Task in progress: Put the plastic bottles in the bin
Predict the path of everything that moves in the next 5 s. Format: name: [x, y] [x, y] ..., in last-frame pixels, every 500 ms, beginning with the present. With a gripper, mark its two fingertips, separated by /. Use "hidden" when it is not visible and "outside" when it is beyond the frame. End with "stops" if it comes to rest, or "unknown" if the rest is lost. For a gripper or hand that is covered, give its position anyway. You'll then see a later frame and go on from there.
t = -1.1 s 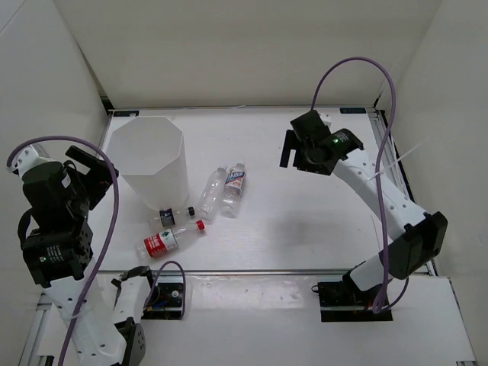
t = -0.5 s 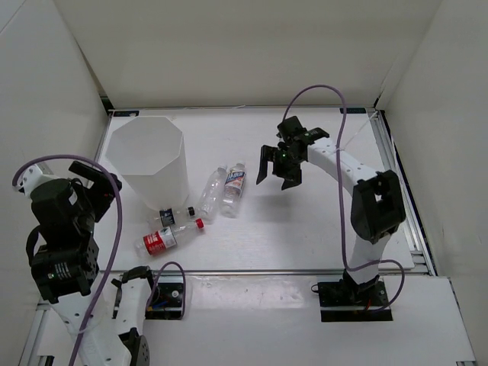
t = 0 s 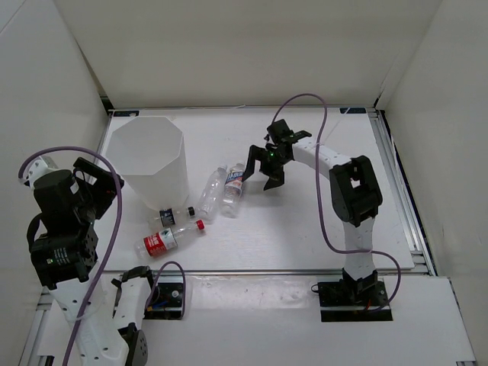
clear bottle with blue and orange label: [233, 190] [233, 191] [249, 200] [218, 107] [168, 117] [150, 166] [143, 175] [143, 175] hidden [144, 175] [145, 172]
bottle with red label and red cap: [169, 239] [169, 239] [169, 239] [169, 239] [169, 239] [169, 239] [170, 239] [171, 240] [136, 188] [119, 144] [168, 155]
robot's left gripper: [94, 202]/[115, 174] [93, 205]/[114, 177] [96, 210]/[117, 183] [114, 229]/[130, 201] [127, 229]/[145, 203] [150, 256]/[159, 228] [159, 257]/[162, 230] [164, 255]/[167, 235] [130, 196]/[137, 178] [89, 149]/[102, 128] [70, 148]/[92, 121]
robot's right gripper: [242, 181]/[263, 189] [226, 178]/[244, 188] [242, 188]/[254, 195] [207, 90]/[216, 95] [157, 122]/[170, 122] [187, 100]/[210, 91] [217, 143]/[239, 133] [235, 148]/[258, 142] [246, 146]/[268, 148] [251, 154]/[270, 165] [227, 177]/[247, 188]

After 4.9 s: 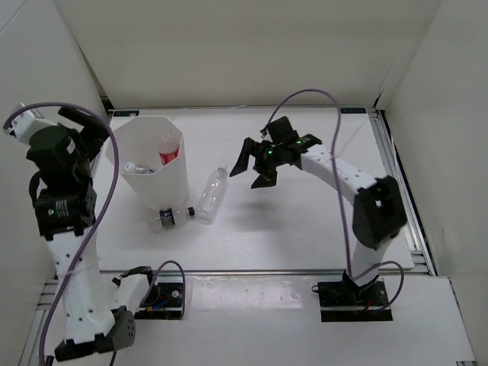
bottle with red label and red cap: [169, 153] [163, 168] [169, 160] [169, 159] [169, 159] [169, 158] [167, 155] stops
unlabelled clear bottle with white cap: [212, 194] [212, 194] [224, 202] [220, 119] [168, 106] [145, 142] [141, 157] stops
small bottle with black label and black cap: [171, 217] [171, 217] [171, 217] [171, 217] [171, 217] [171, 217] [171, 217] [171, 217] [171, 217] [173, 213] [148, 163]
robot's left gripper: [74, 145]/[95, 118] [79, 207]/[101, 178] [94, 223]/[113, 194] [138, 249]/[149, 220] [140, 247]/[153, 220] [140, 246]/[155, 219] [161, 249]/[164, 223] [159, 238]/[157, 213] [162, 231]/[159, 211] [169, 228]/[168, 214] [113, 146]/[119, 132]
robot's right gripper: [231, 176]/[250, 187] [204, 179]/[224, 189] [213, 192]/[223, 198] [218, 119]/[227, 125] [158, 104]/[168, 103] [136, 122]/[159, 110] [198, 96]/[227, 82] [217, 136]/[244, 121] [221, 148]/[247, 132] [220, 154]/[246, 138] [220, 160]/[246, 144]

